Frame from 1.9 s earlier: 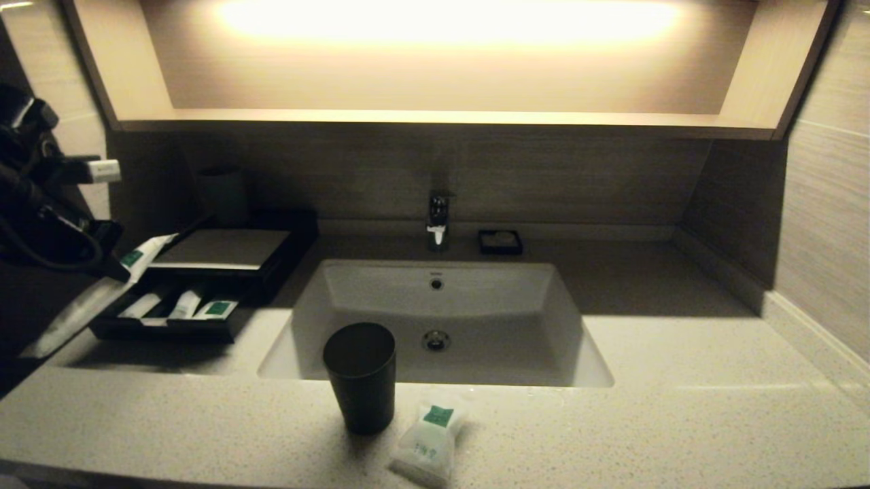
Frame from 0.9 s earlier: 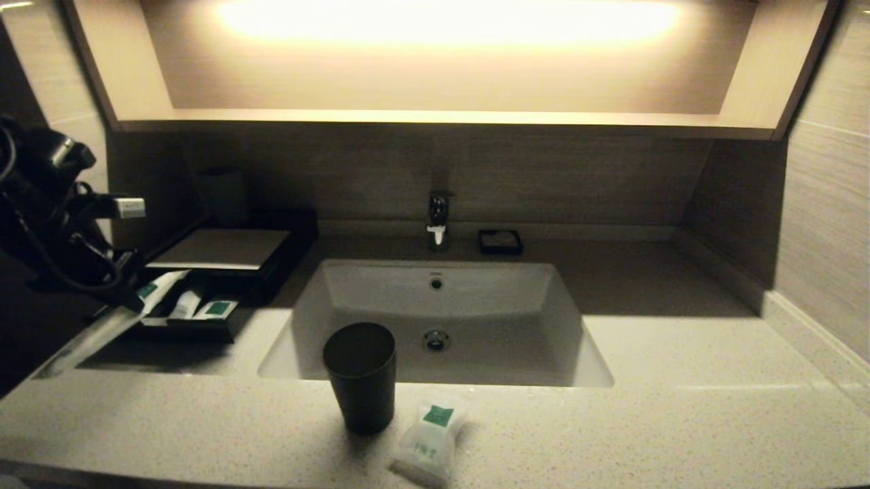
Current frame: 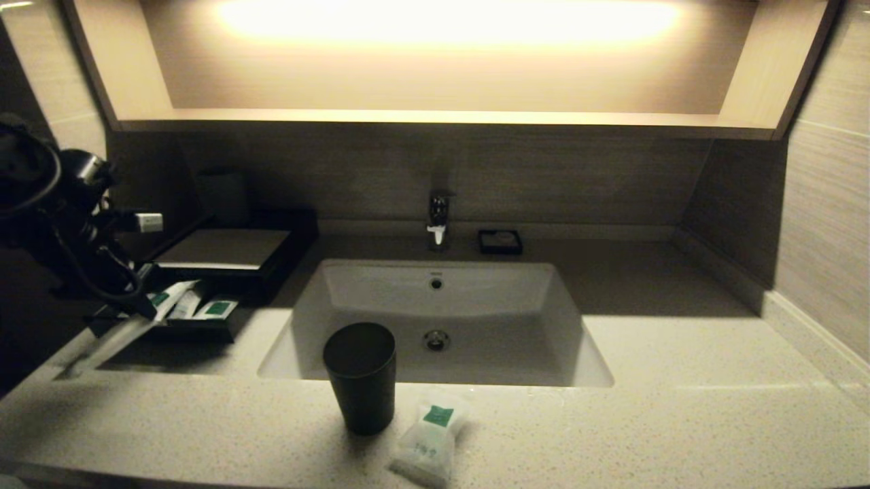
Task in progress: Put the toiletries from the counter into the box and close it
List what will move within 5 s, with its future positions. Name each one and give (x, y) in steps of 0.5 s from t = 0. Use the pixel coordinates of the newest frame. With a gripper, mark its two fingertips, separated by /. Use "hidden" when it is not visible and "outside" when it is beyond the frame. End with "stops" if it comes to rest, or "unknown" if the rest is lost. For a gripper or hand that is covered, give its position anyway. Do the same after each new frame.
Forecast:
long white toiletry packet: (129, 329) (157, 323) (160, 321) (164, 314) stops
robot's left gripper: (147, 318)/(151, 318) (176, 310)/(180, 310) (185, 304)/(189, 304) (191, 295)/(194, 295) (196, 290)/(201, 290) (172, 284)/(211, 287) (110, 266)/(174, 270) (92, 297)/(100, 298) (108, 317)/(110, 317) (121, 328)/(123, 328) (128, 333)/(130, 333)

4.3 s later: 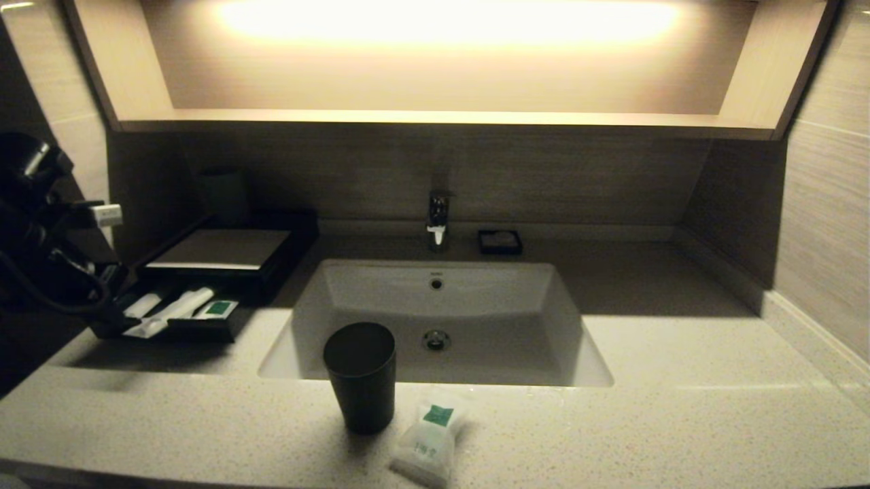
robot's left gripper: (117, 324)/(119, 324) (126, 332)/(128, 332) (136, 333)/(138, 333) (150, 327)/(152, 327) (164, 312)/(166, 311) (171, 308)/(172, 308) (168, 291)/(169, 291) (154, 288)/(156, 288) (173, 239)/(175, 239) (237, 227)/(239, 227) (302, 243)/(303, 243)

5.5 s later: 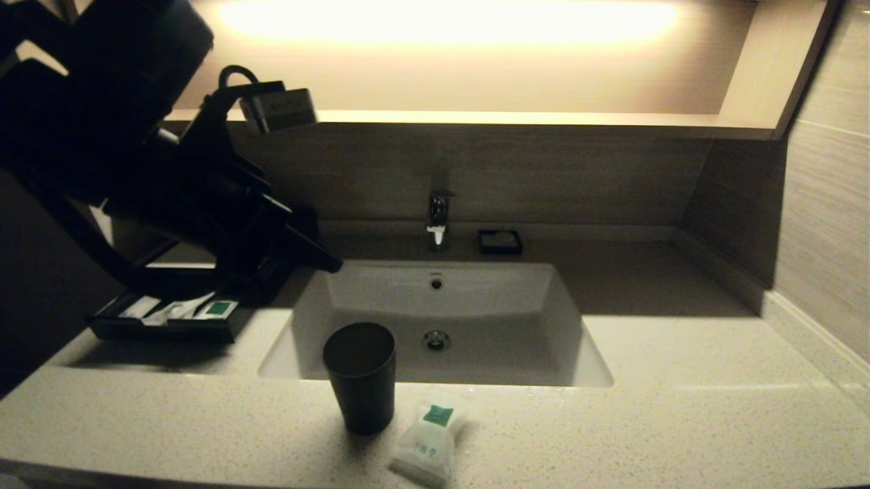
robot's left gripper: (334, 265)/(335, 266) (333, 276)/(334, 277) (305, 281)/(322, 293) (307, 283)/(353, 305) (300, 287)/(357, 313) (260, 312)/(326, 338) (245, 300)/(311, 319) (250, 329)/(311, 356) (261, 354)/(317, 389) (272, 365)/(326, 411) (286, 373)/(338, 426)

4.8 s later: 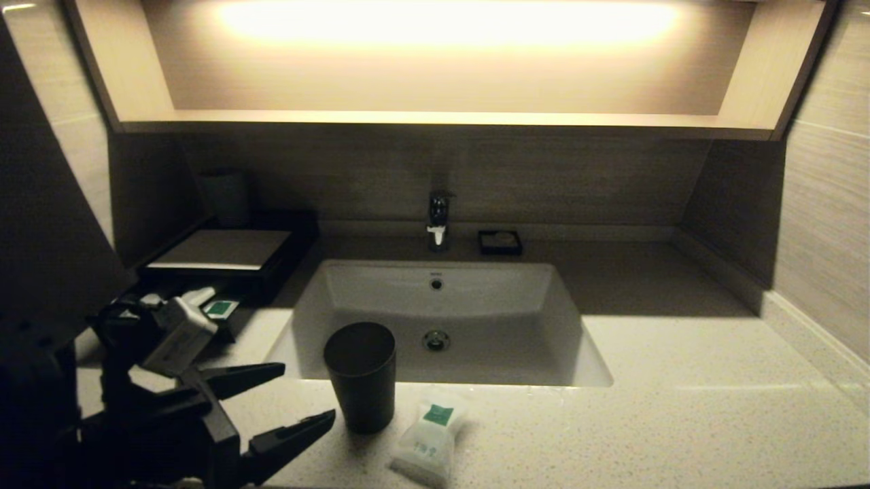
dark cup: (362, 376) (362, 376) (362, 376) (362, 376) (362, 376) (363, 375) (363, 375) (363, 375) (364, 376) (359, 371) (326, 328)
robot's left gripper: (279, 366)/(332, 414) (293, 383)/(345, 439) (309, 376)/(360, 427) (320, 376)/(371, 425) (331, 379)/(381, 430) (340, 370)/(390, 419) (347, 367)/(397, 413) (352, 366)/(401, 410) (361, 371)/(392, 400) (358, 369)/(388, 395) (327, 335)/(357, 352)

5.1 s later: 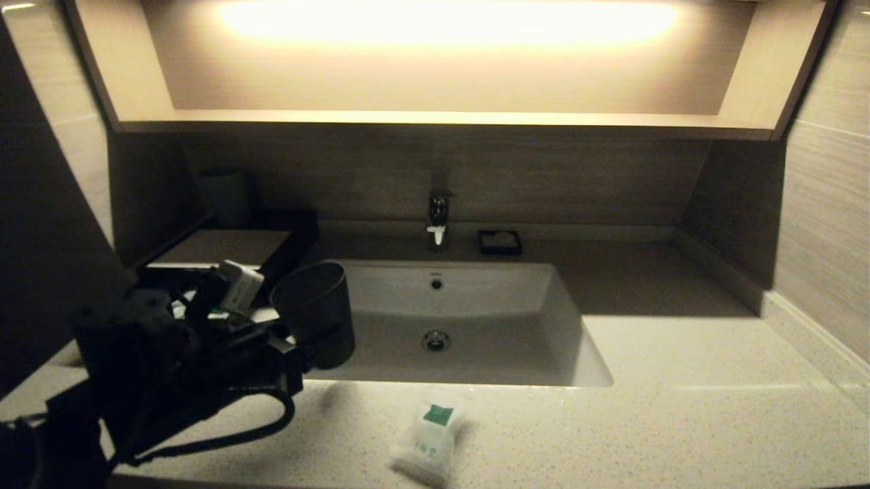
dark cup: (317, 315) (283, 245) (272, 211) (272, 200) (269, 191) (270, 187) (267, 183) (271, 191) (271, 195) stops
robot's left gripper: (314, 316)/(345, 330) (272, 248)/(305, 253) (269, 208)/(301, 211) (266, 206)/(296, 208) (264, 197)/(293, 198) (263, 191)/(291, 191) (260, 186)/(287, 186) (266, 197)/(292, 197) (268, 199)/(293, 200) (263, 199)/(289, 200) (259, 203)/(284, 204)

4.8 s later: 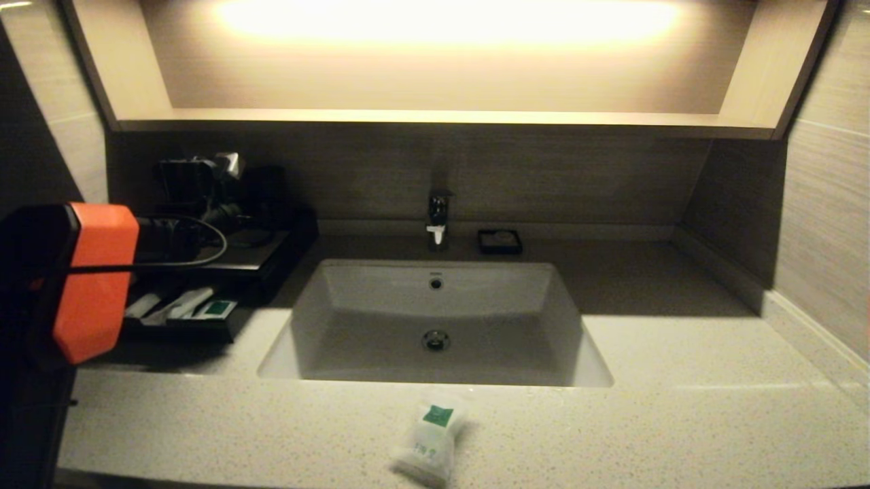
robot's left gripper: (261, 202)/(286, 203) (258, 204)/(284, 205) (257, 203)/(282, 204) (255, 200)/(281, 201) (253, 194)/(279, 195) (257, 197)/(282, 198) (254, 199)/(290, 201) (251, 199)/(292, 201) (245, 206)/(289, 208) (230, 210)/(277, 212) (187, 200)/(243, 201)

